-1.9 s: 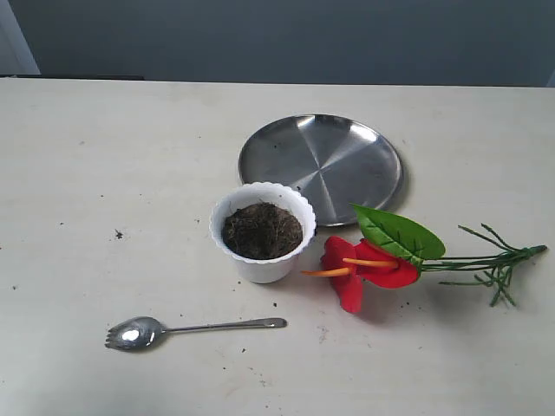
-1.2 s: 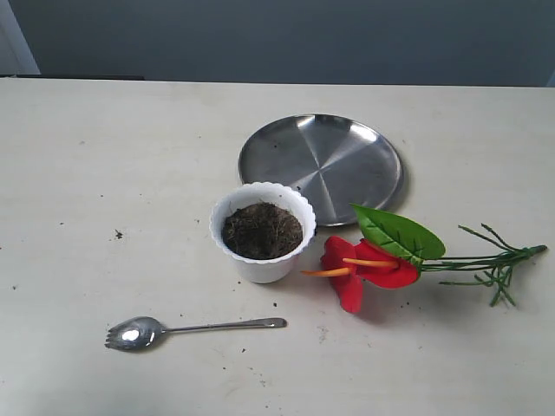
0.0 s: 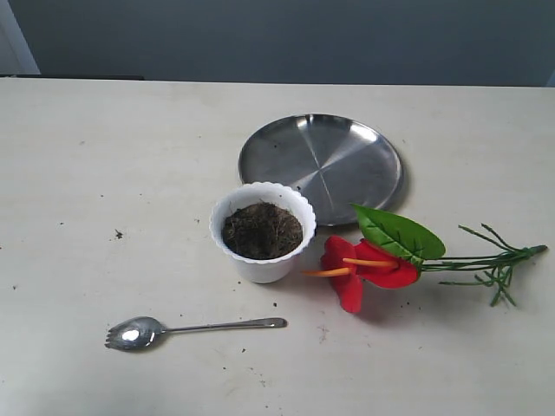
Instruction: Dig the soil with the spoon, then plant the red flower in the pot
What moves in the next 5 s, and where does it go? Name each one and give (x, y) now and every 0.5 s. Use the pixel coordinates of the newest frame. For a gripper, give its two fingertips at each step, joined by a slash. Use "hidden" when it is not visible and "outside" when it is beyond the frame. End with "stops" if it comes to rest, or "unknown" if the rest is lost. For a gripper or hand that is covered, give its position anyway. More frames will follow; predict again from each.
metal spoon: (186, 330) (186, 330) (186, 330) (186, 330) (186, 330) (186, 330) (186, 336) (182, 329) (144, 290) hidden hidden
robot's right gripper: outside (213, 81)/(216, 76) (191, 316)/(192, 309) (209, 348)/(209, 341) (204, 360)/(204, 318) (195, 340)/(195, 303) (207, 347)/(205, 313) (210, 344)/(210, 341) (171, 293)/(171, 289) (178, 231)/(177, 227) (277, 128)/(276, 125)

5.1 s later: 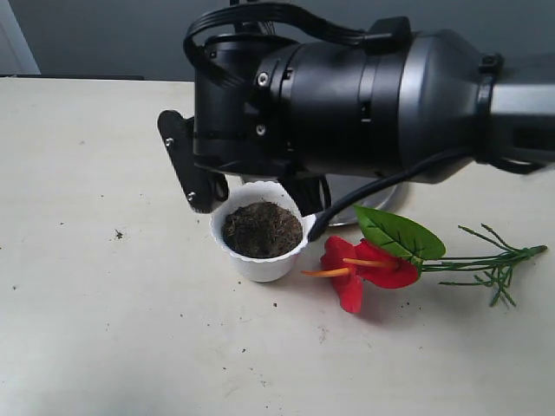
metal spoon: hidden hidden (338, 176) (330, 190) (326, 193) (322, 197) hidden hidden hidden (328, 91) (310, 121)
robot's right gripper: (289, 129)/(288, 125) (300, 175)/(299, 172) (341, 179)/(339, 176) (335, 195)/(334, 192) (338, 188)/(336, 185) (318, 211)/(316, 208) (322, 207)/(321, 204) (338, 199)/(337, 196) (302, 142)/(303, 138) (354, 98)/(356, 95) (314, 130)/(316, 129)

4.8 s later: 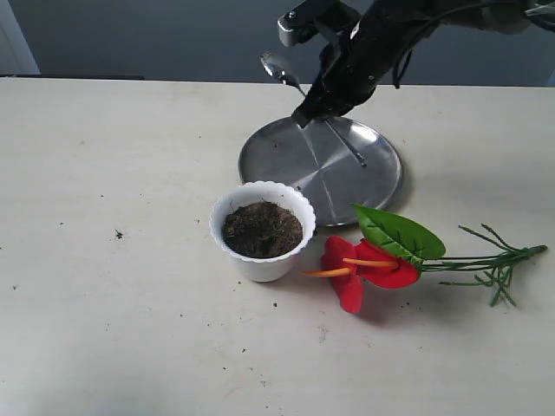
metal spoon: (310, 105) (310, 145) (312, 160) (313, 172) stops
red flower with green leaf and stems: (411, 259) (411, 259) (411, 259) (411, 259) (411, 259) (411, 259) (411, 259) (414, 254) (417, 248) (425, 199) (421, 119)
robot's right gripper: (318, 116)/(320, 114) (316, 153)/(317, 151) (314, 160)/(323, 152) (319, 151)/(335, 139) (394, 129)/(414, 110) (463, 243)/(485, 210) (455, 263)/(472, 222) (451, 279)/(462, 237) (438, 277)/(443, 246) (437, 223)/(439, 220) (455, 93)/(459, 90)

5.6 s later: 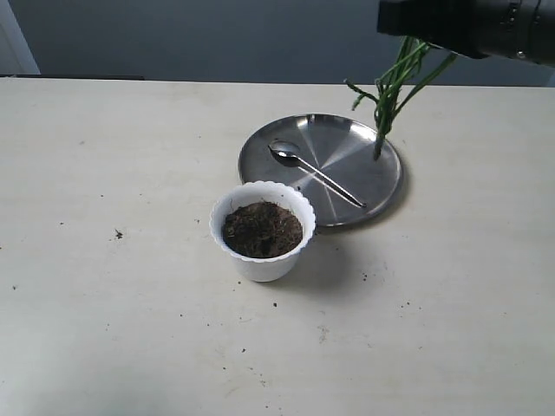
red flower with green leaf and stems: (416, 22) (397, 14) (378, 6) (360, 6) (347, 41) (325, 85) (300, 98) (294, 102) (295, 99) (309, 102) (310, 103)
robot's right gripper: (394, 1)/(399, 1) outside outside outside (319, 30)/(323, 30) (294, 107)/(297, 106) (266, 128)/(269, 127) (262, 128)/(265, 127) (264, 138)/(267, 137) (274, 150)/(277, 150) (276, 160)/(278, 159)

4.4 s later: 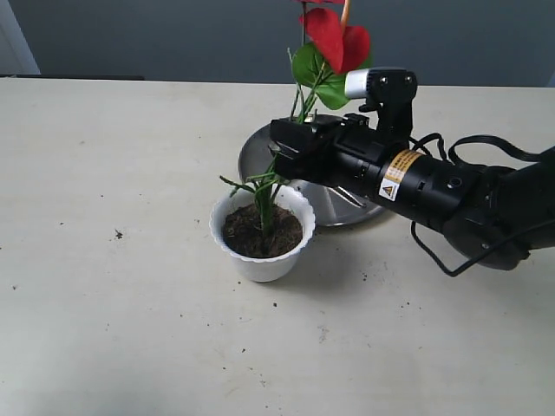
red flower with green leaf and stems: (309, 102) (310, 103) (310, 104) (309, 104) (307, 105) (334, 111) (352, 117) (355, 119) (350, 116) (316, 107) (285, 106)
robot's right gripper: (273, 150)/(276, 149) (275, 158)/(277, 157) (278, 161)/(280, 161) (266, 168)/(268, 167) (265, 208)/(289, 197) (267, 210)/(291, 198) (266, 225)/(298, 206) (275, 223)/(294, 212) (271, 228)/(290, 214) (258, 212)/(276, 200) (245, 225)/(263, 212)

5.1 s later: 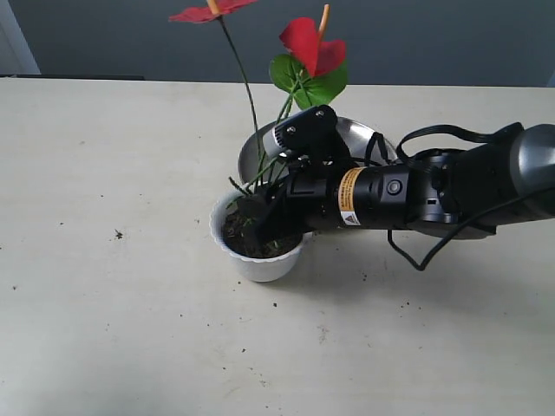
red flower with green leaf and stems: (279, 107) (278, 107) (283, 106) (303, 107) (317, 110) (320, 111) (320, 111) (321, 111) (323, 111) (320, 111) (316, 112)
white pot of soil: (263, 231) (263, 231) (263, 231) (263, 231) (268, 230) (269, 230) (269, 230) (269, 230) (272, 231) stops
robot's right gripper: (244, 225)/(262, 212) (244, 226)/(262, 214) (244, 228)/(265, 212) (247, 230)/(275, 210) (254, 236)/(288, 212) (252, 238)/(286, 212) (251, 238)/(286, 212) (253, 238)/(288, 213) (251, 232)/(287, 208) stops

